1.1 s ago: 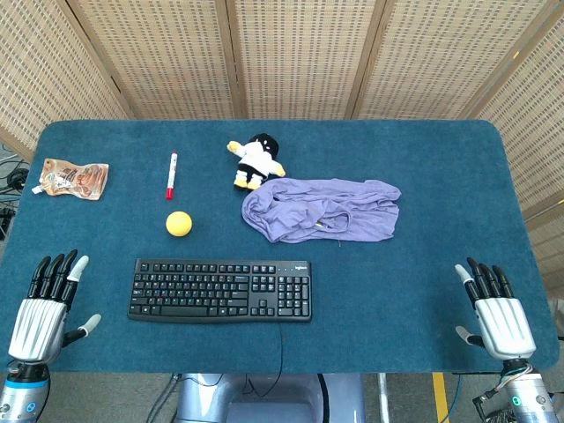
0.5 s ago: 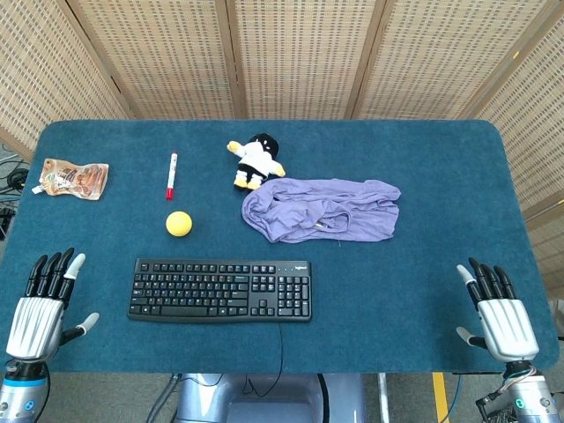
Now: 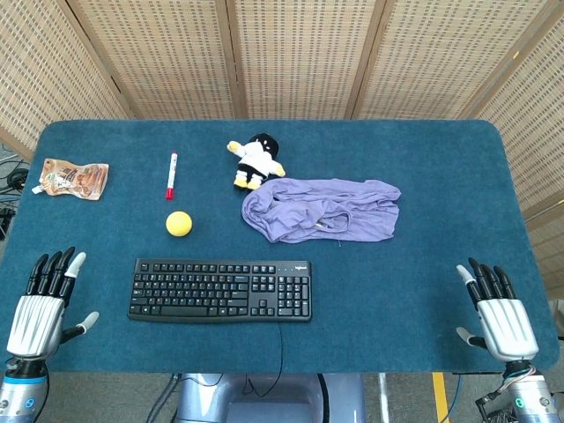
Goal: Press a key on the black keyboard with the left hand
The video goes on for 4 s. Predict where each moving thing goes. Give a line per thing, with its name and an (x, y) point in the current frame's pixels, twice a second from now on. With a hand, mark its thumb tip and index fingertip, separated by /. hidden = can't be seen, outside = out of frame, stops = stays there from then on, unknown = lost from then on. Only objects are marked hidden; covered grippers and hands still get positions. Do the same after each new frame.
left robot hand: (96, 314)/(83, 255) (92, 299)/(98, 254) (113, 309)/(136, 271) (123, 319)/(149, 289) (135, 324)/(160, 299) (141, 325)/(164, 302) stops

